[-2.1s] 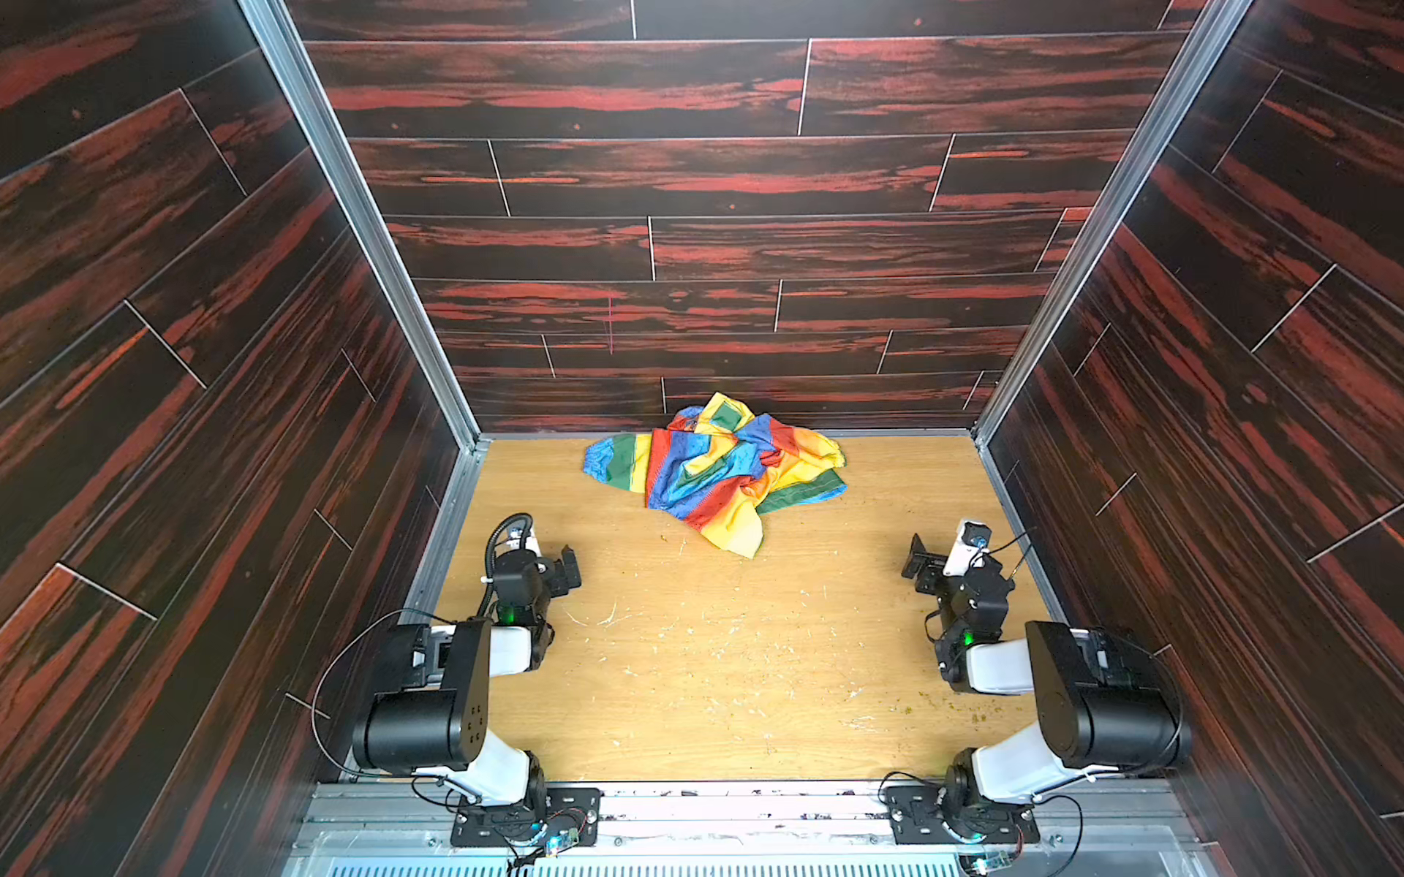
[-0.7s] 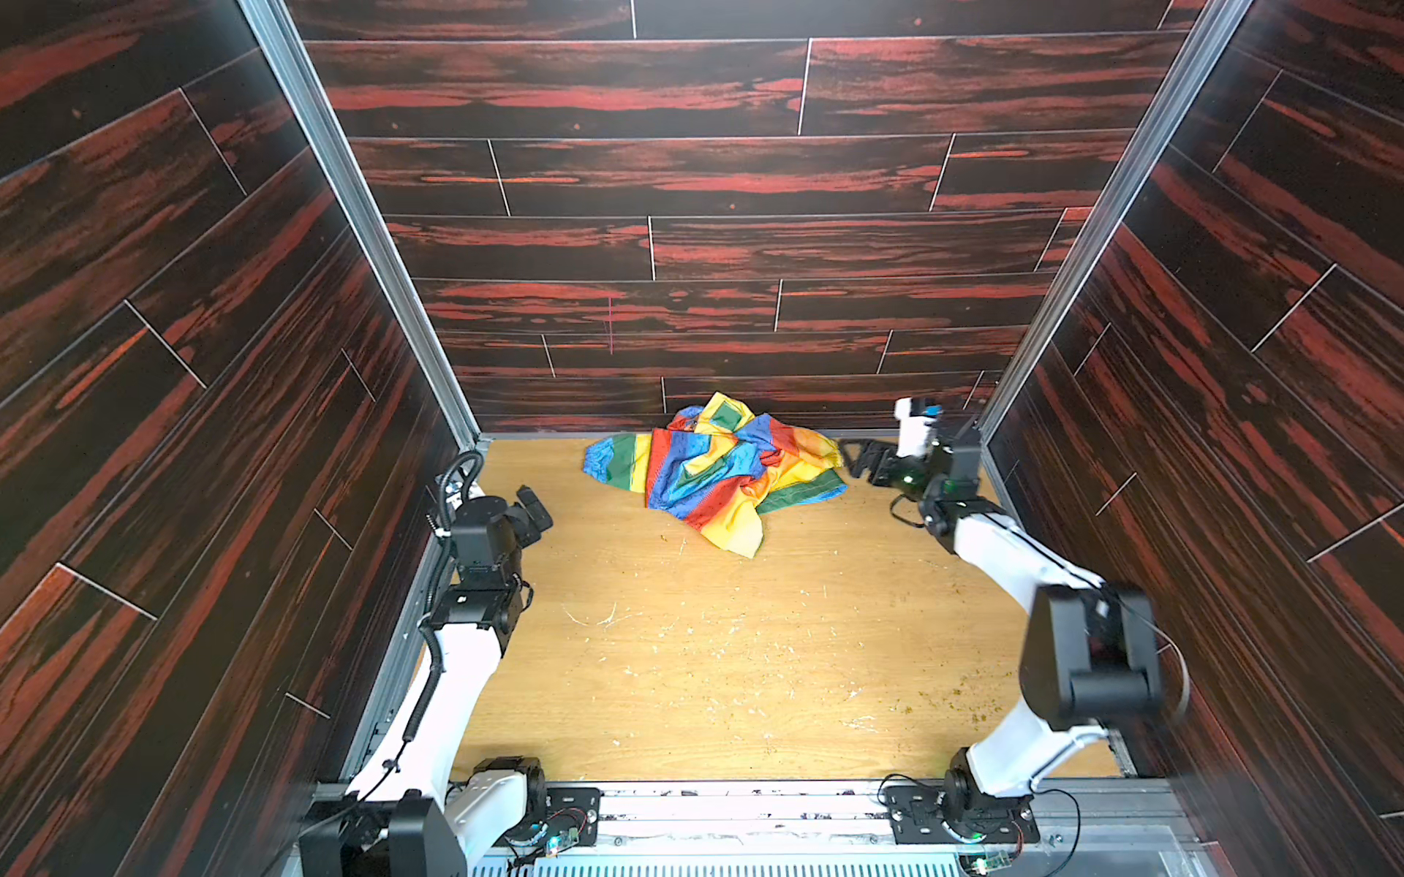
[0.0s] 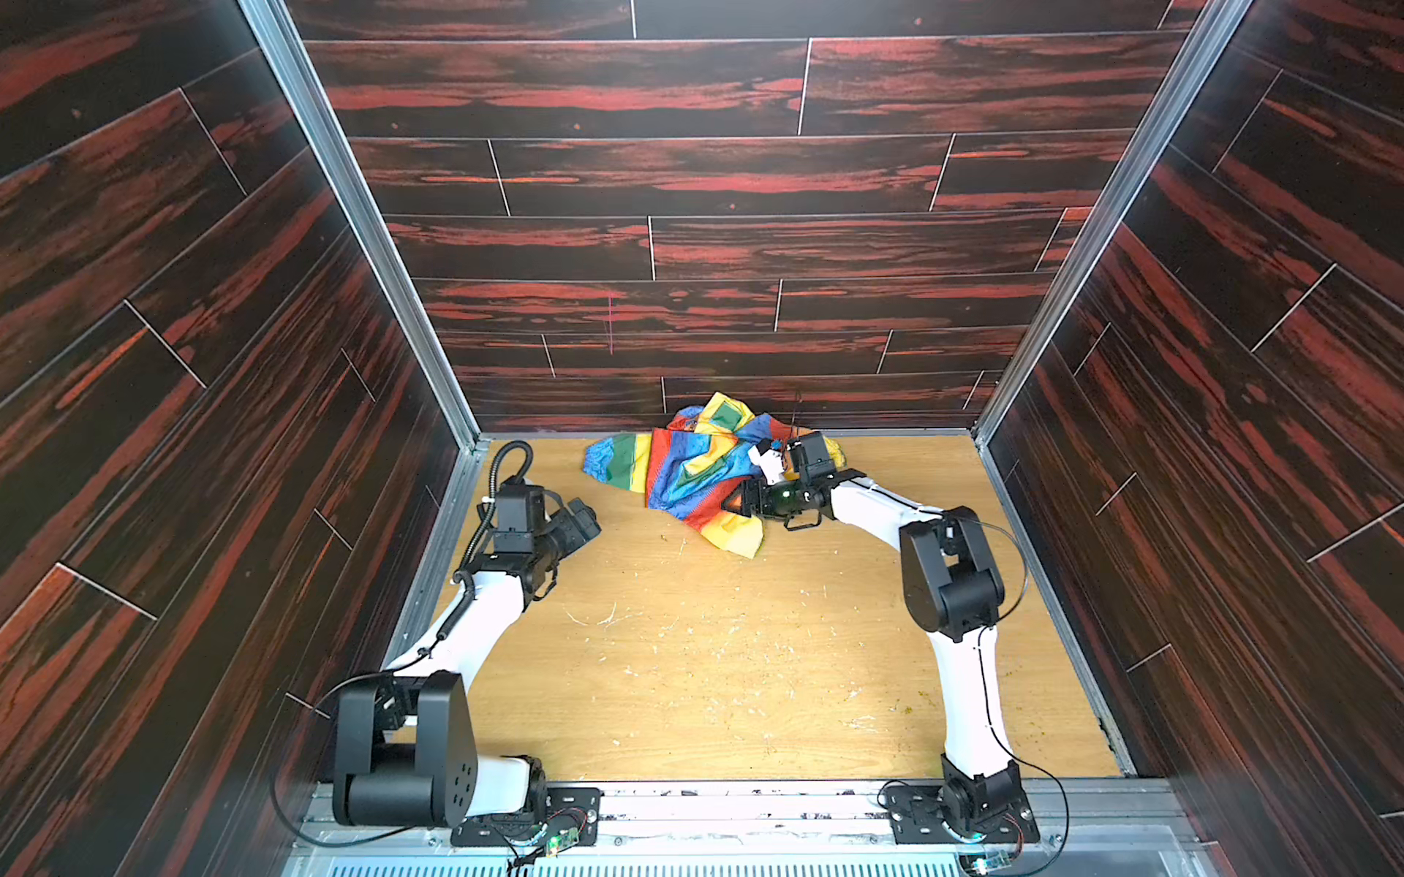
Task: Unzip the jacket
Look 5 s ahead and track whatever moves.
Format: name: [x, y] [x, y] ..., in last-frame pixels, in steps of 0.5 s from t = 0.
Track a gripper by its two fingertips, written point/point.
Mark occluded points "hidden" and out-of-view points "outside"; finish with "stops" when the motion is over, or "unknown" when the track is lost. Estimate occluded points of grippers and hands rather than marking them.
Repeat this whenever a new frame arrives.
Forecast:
rainbow striped hooded jacket: [720, 467] [726, 500] [737, 550] [739, 566] [739, 566] [739, 566] [755, 559] [777, 550] [810, 546] [857, 549] [858, 545]
robot's left gripper: [552, 541]/[592, 513] [571, 541]/[609, 512] [595, 564]/[632, 536] [531, 565]/[575, 530] [453, 612]/[497, 564] [454, 621]/[495, 573] [467, 617]/[509, 572] [492, 605]/[537, 564] [557, 586]/[602, 558] [685, 567]/[720, 554] [743, 525]/[762, 516]
robot's right gripper: [722, 505]/[747, 509] [738, 560]/[738, 560] [758, 632]/[781, 621] [701, 557]/[733, 539] [630, 602]/[661, 581] [641, 588]/[660, 577] [668, 575]/[669, 574] [709, 532]/[709, 531] [915, 496]/[915, 496] [904, 473]/[904, 473] [911, 462]/[912, 462]

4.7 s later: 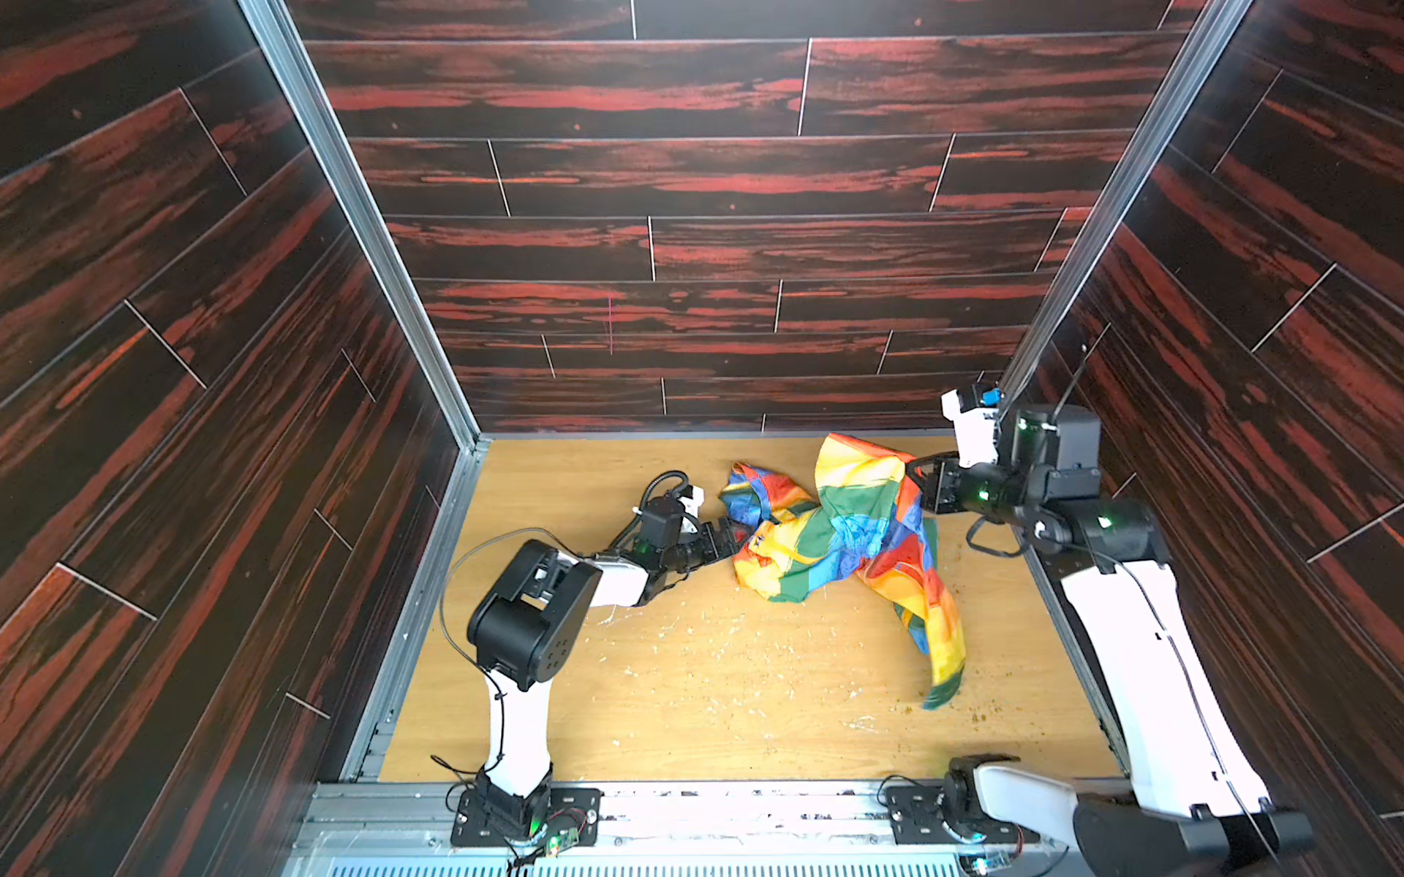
rainbow striped hooded jacket: [856, 546] [860, 544] [862, 544] [864, 542] [871, 542] [753, 534] [706, 583] [733, 620] [750, 620] stops
robot's left gripper: [720, 543]/[751, 530] [752, 518]/[757, 514] [726, 545]/[762, 525] [753, 547]/[782, 525] [782, 522]/[783, 521] [604, 423]/[606, 423] [491, 407]/[493, 407] [663, 462]/[667, 463] [626, 427]/[673, 432] [577, 503]/[630, 490] [589, 577]/[627, 559]
robot's right gripper: [907, 466]/[907, 466] [913, 463]/[913, 463] [920, 464]/[920, 464] [923, 461]/[923, 461] [935, 459]/[935, 459] [916, 453]/[917, 453] [931, 486]/[932, 486] [868, 520]/[869, 520] [886, 504]/[911, 518] [823, 502]/[850, 505] [798, 546]/[824, 544]

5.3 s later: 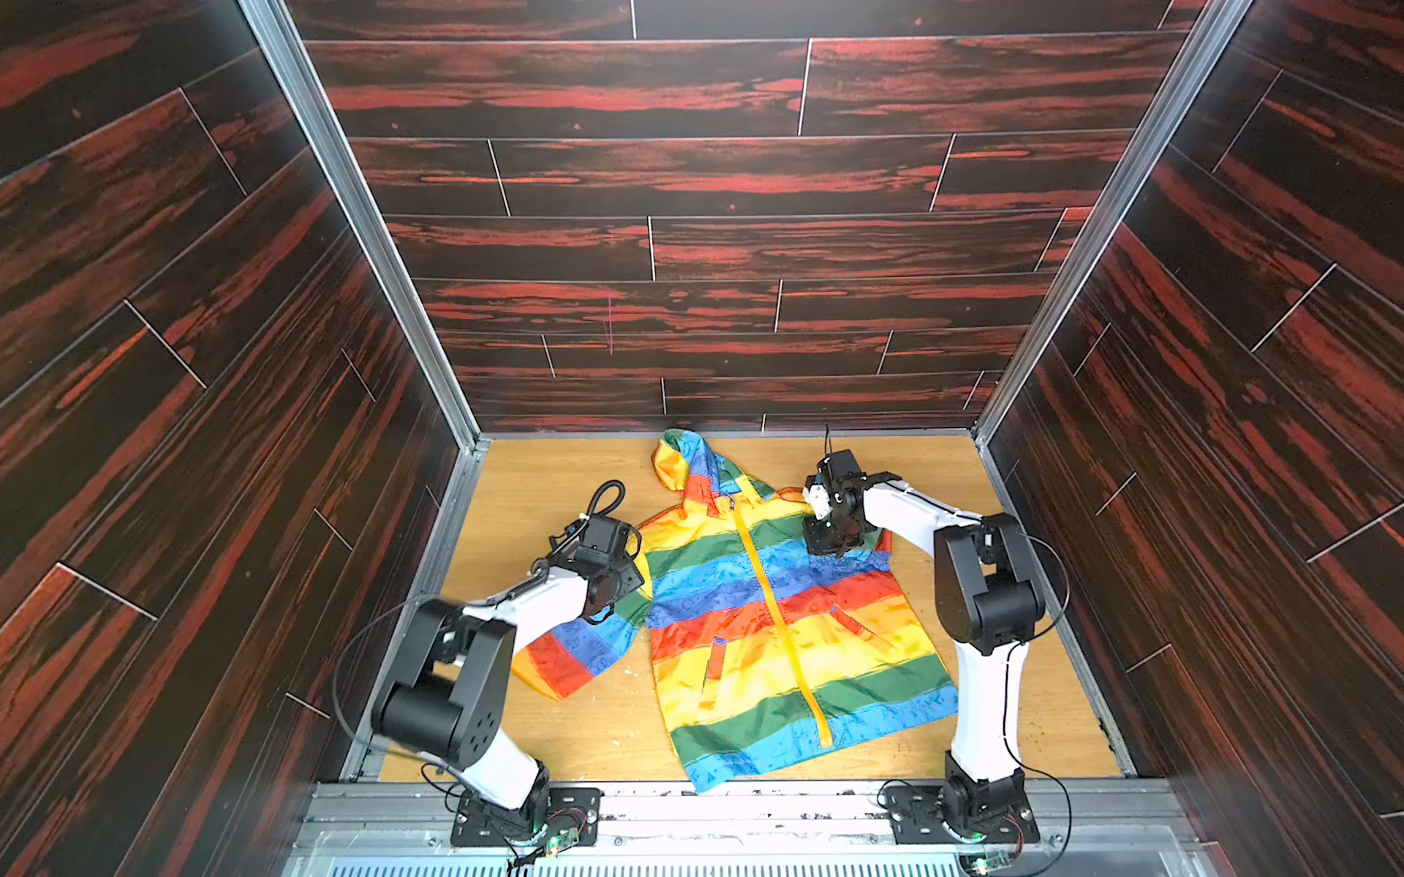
rainbow striped hooded jacket: [750, 620] [750, 612] [724, 596] [735, 596] [735, 596] [737, 596] [739, 596] [739, 596] [739, 596] [716, 615] [700, 627]
robot's left gripper: [602, 592]/[630, 574] [618, 559]/[626, 552] [557, 552]/[563, 547] [522, 547]/[549, 525] [542, 534]/[573, 509] [589, 562]/[617, 544] [611, 571]/[634, 556] [635, 560]/[649, 552] [643, 561]/[648, 558] [586, 600]/[586, 600] [544, 513]/[592, 485]
robot's right gripper: [809, 551]/[818, 550] [795, 534]/[795, 534] [896, 465]/[896, 465] [990, 524]/[1009, 543] [953, 527]/[982, 541] [963, 580]/[965, 581] [1005, 578]/[1013, 582] [868, 505]/[880, 509] [844, 553]/[849, 555] [878, 613]/[882, 615] [841, 500]/[863, 505]

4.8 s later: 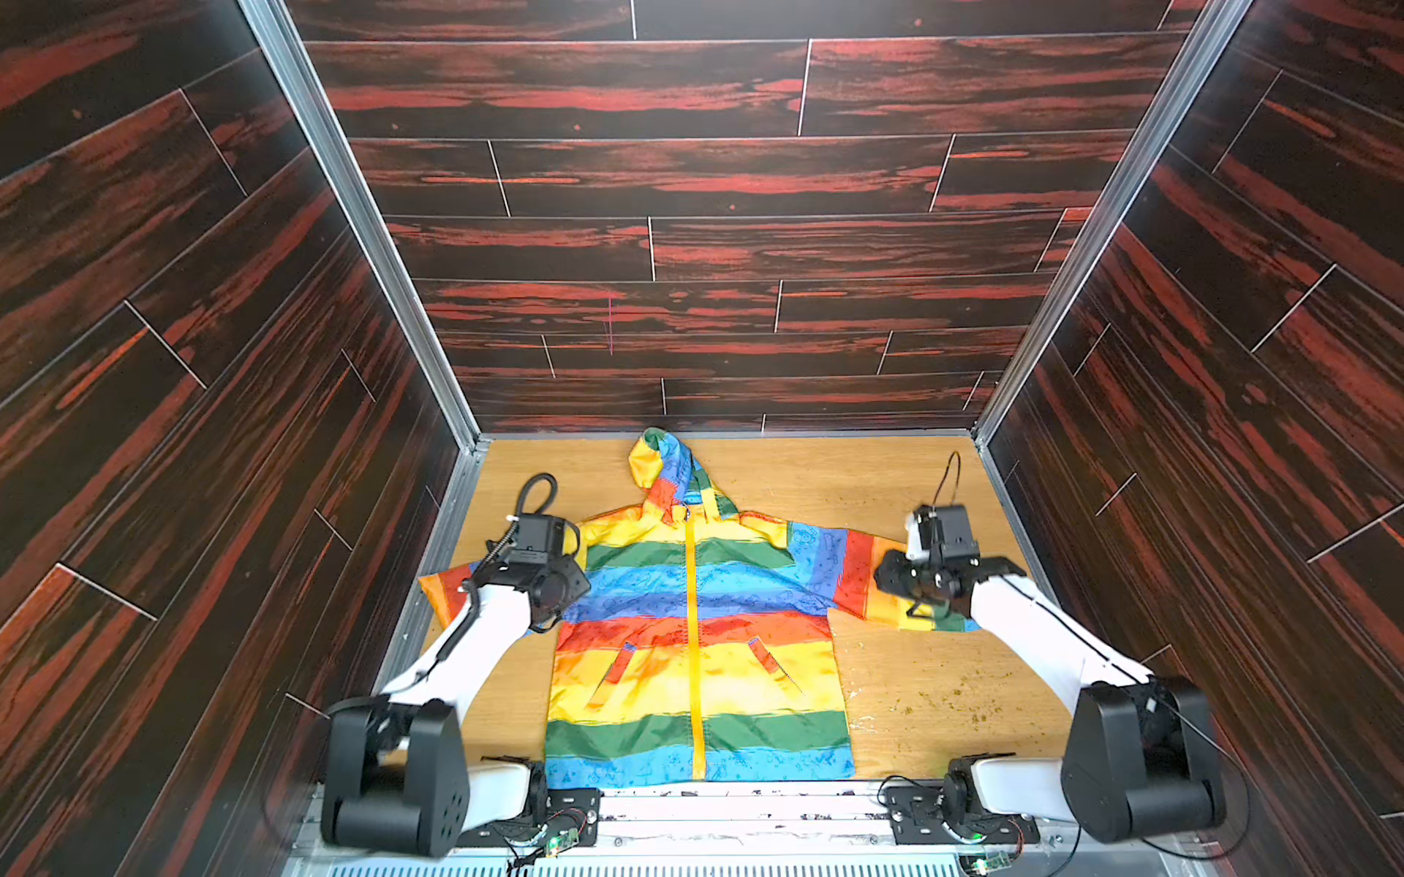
rainbow striped hooded jacket: [700, 627] [700, 627] [700, 627] [703, 624] [714, 614] stops
robot's left gripper: [553, 597]/[577, 581] [599, 457]/[641, 439] [665, 464]/[708, 454] [679, 451]/[680, 450] [741, 455]/[741, 455] [644, 506]/[647, 505] [577, 519]/[611, 508] [595, 509]/[634, 500] [581, 510]/[608, 503] [560, 538]/[561, 538] [534, 561]/[534, 560]
robot's right gripper: [874, 573]/[896, 580] [826, 492]/[847, 497] [825, 533]/[846, 539] [830, 545]/[845, 549] [844, 537]/[855, 539] [790, 459]/[809, 467] [742, 470]/[759, 475] [753, 515]/[766, 517] [768, 514]/[776, 516] [796, 524]/[799, 524] [843, 526]/[846, 528]

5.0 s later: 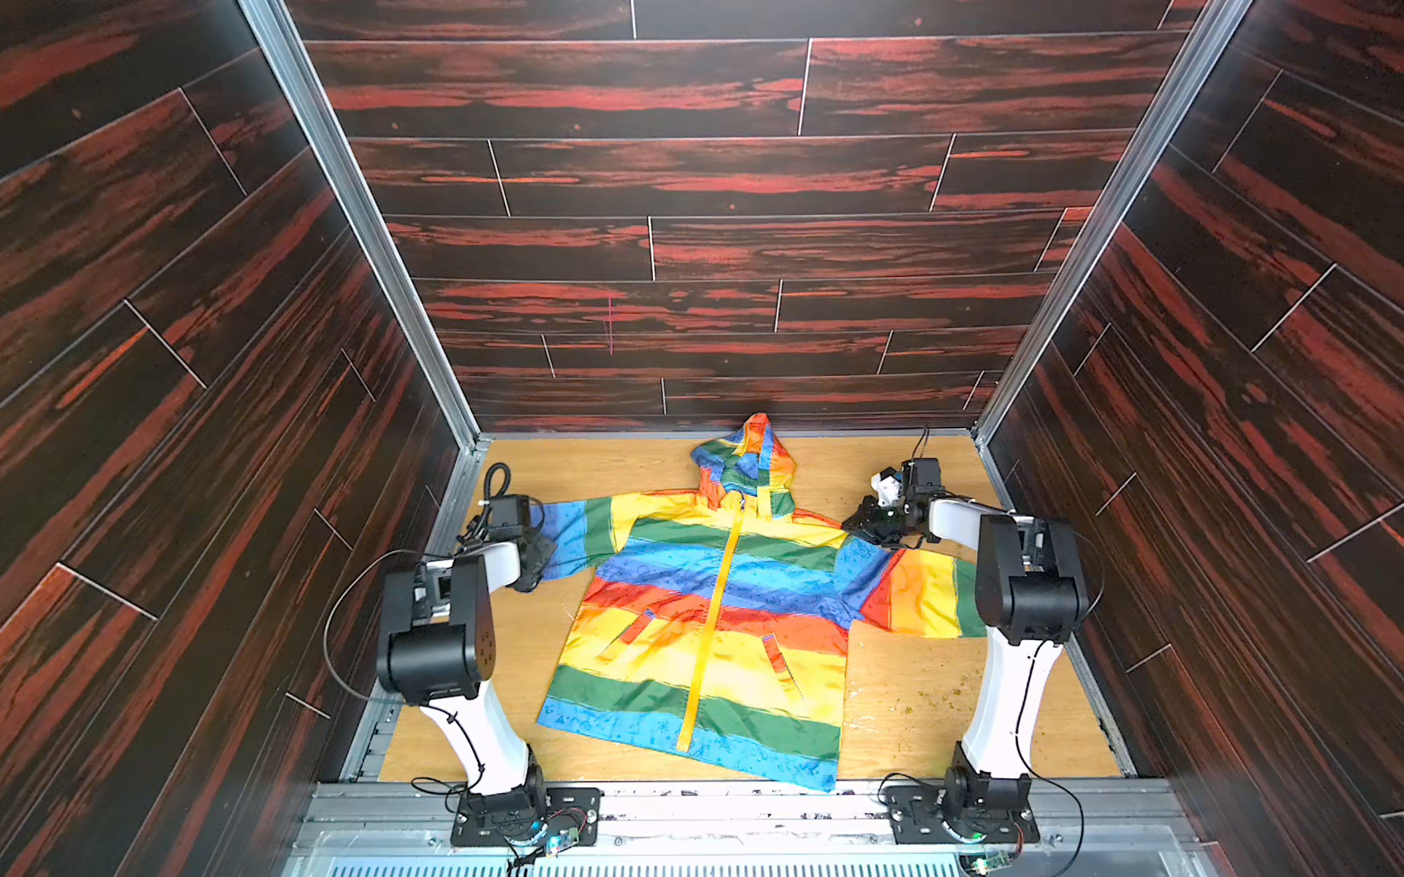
robot's left gripper: [534, 561]/[534, 560] [500, 550]/[514, 534] [553, 527]/[567, 515] [553, 516]/[566, 506] [557, 511]/[597, 490] [653, 460]/[684, 479] [692, 489]/[702, 514] [734, 495]/[740, 527] [745, 485]/[753, 516] [736, 502]/[741, 517] [742, 504]/[746, 514]
robot's right gripper: [843, 526]/[846, 528] [811, 498]/[827, 502] [928, 557]/[933, 561] [996, 623]/[996, 623] [1008, 592]/[1011, 597] [982, 614]/[988, 624] [1026, 648]/[1030, 657] [986, 568]/[998, 578] [936, 556]/[949, 562] [922, 560]/[934, 565] [901, 563]/[913, 567]

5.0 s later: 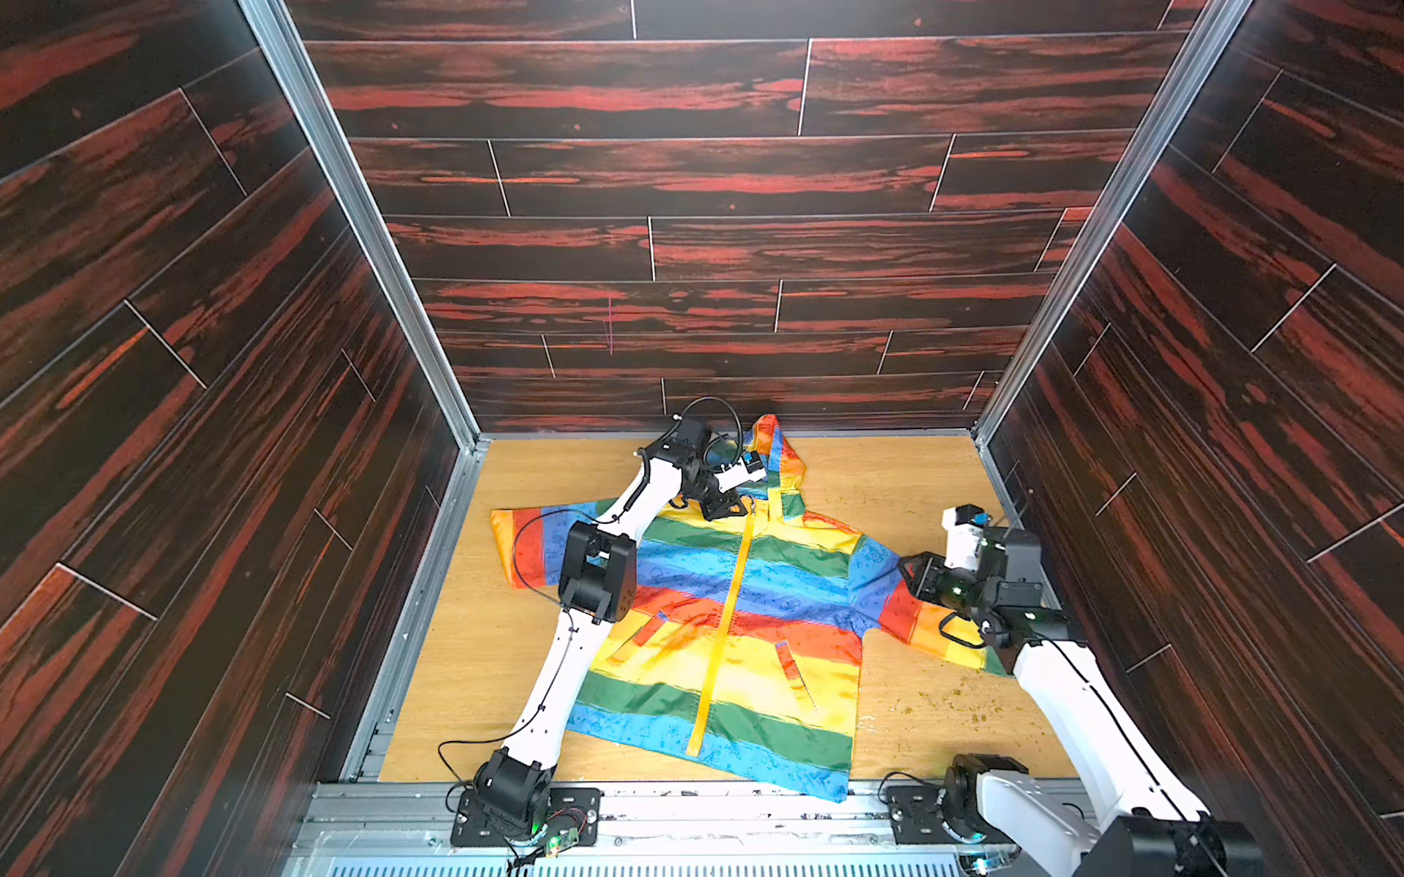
robot's left gripper: [743, 504]/[746, 513] [748, 500]/[748, 501] [746, 499]/[746, 499] [746, 498]/[746, 499] [746, 498]/[746, 499] [746, 499]/[746, 499] [745, 498]/[745, 499] [746, 497]/[746, 497] [743, 493]/[743, 494] [743, 486]/[743, 487] [743, 480]/[744, 481]
robot's right gripper: [897, 562]/[909, 566] [822, 521]/[832, 522] [758, 496]/[770, 499] [750, 496]/[756, 498] [750, 502]/[756, 504] [748, 496]/[757, 498] [746, 503]/[754, 505] [746, 504]/[750, 504] [747, 505]/[748, 505] [745, 515]/[752, 516] [753, 489]/[759, 490]

